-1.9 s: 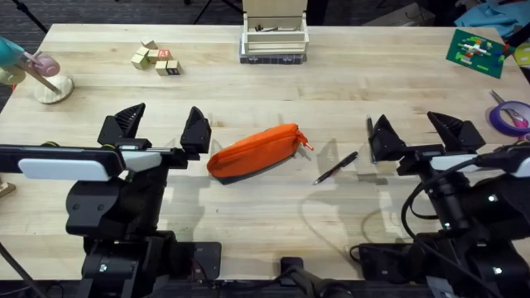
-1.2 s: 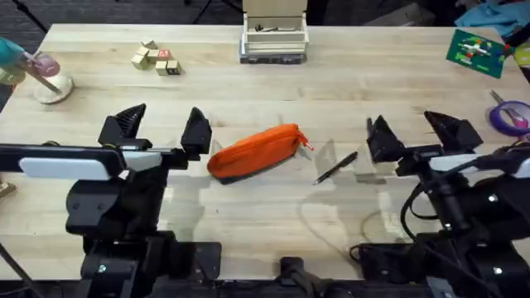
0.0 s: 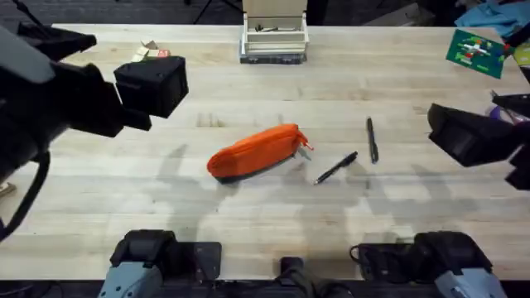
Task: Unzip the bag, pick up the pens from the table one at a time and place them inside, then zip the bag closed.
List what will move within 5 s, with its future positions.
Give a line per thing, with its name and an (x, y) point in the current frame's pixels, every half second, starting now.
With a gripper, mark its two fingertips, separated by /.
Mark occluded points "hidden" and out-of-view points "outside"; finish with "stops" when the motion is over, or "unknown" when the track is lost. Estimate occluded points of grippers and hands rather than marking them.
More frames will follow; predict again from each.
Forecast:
robot's left gripper: (96, 35)/(170, 51) (143, 82)/(197, 124) (169, 107)/(201, 160) (178, 117)/(205, 167) (192, 126)/(213, 169) (208, 134)/(223, 167) (216, 139)/(230, 169) (223, 153)/(223, 153) stops
robot's right gripper: (438, 101)/(500, 94) (441, 103)/(503, 96) (441, 103)/(503, 96) (440, 103)/(503, 96) (440, 103)/(503, 96) (440, 103)/(503, 96) (440, 103)/(503, 96) (439, 105)/(501, 97) (401, 110)/(445, 97) (358, 111)/(385, 107) (323, 136)/(347, 124)

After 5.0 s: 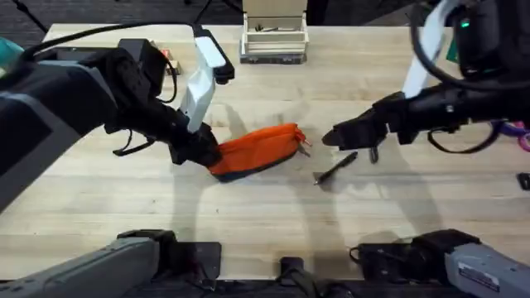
robot's right gripper: (323, 136)/(347, 124) (316, 136)/(339, 128) (301, 136)/(321, 118) (294, 142)/(312, 127) (290, 143)/(303, 132) (296, 137)/(296, 137) (300, 132)/(300, 132) (300, 129)/(300, 129) (272, 140)/(272, 140) (243, 142)/(243, 142) (226, 150)/(226, 150)

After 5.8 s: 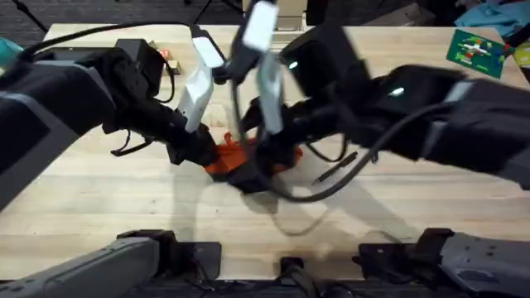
robot's left gripper: (221, 153)/(221, 153) (220, 149)/(223, 157) (215, 139)/(229, 169) (211, 130)/(225, 164) (199, 115)/(216, 161) (200, 116)/(213, 166) stops
robot's right gripper: (225, 170)/(239, 129) (260, 141)/(278, 103) (264, 138)/(282, 97) (265, 138)/(281, 95) (263, 127)/(280, 83) (262, 128)/(276, 83) (268, 103)/(269, 102) (273, 126)/(273, 126) (265, 145)/(265, 145) (261, 144)/(261, 144) (254, 138)/(254, 138)

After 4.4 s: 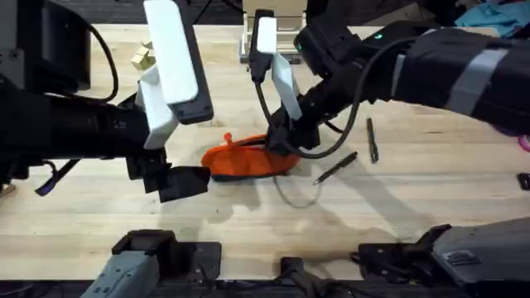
robot's right gripper: (263, 146)/(263, 146) (254, 138)/(254, 138) (253, 152)/(253, 152) (251, 173)/(251, 139) (253, 174)/(253, 139) (278, 164)/(280, 121) (321, 140)/(347, 98) (396, 103)/(451, 93) (397, 104)/(451, 98) (375, 104)/(421, 101) (359, 115)/(399, 114)

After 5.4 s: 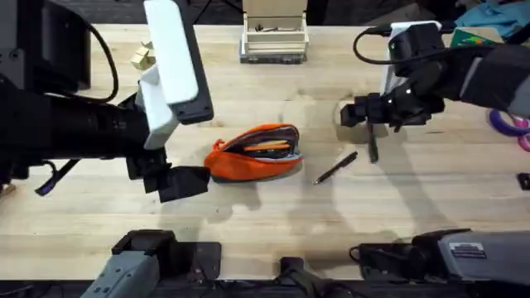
black pen: (372, 139) (372, 139) (370, 139) (373, 137) (381, 119) (351, 104) (316, 113) (283, 135) hidden hidden hidden
robot's right gripper: (353, 122)/(390, 123) (349, 127)/(385, 127) (364, 124)/(366, 124) (368, 127)/(369, 127) (386, 98)/(387, 98) (354, 68)/(354, 67) (293, 109)/(293, 108) (267, 144)/(267, 144) (255, 151)/(255, 150) (250, 155)/(250, 155) (253, 173)/(240, 133)

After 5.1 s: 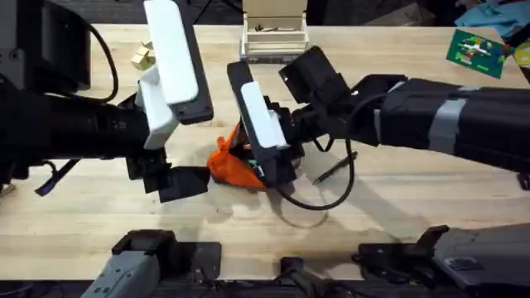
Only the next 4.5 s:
robot's right gripper: (253, 173)/(240, 133) (252, 162)/(245, 118) (273, 125)/(286, 74) (320, 139)/(347, 92) (342, 148)/(380, 121) (369, 130)/(414, 144) (365, 125)/(405, 151) (365, 122)/(403, 152) (351, 132)/(384, 161) (344, 137)/(375, 165)

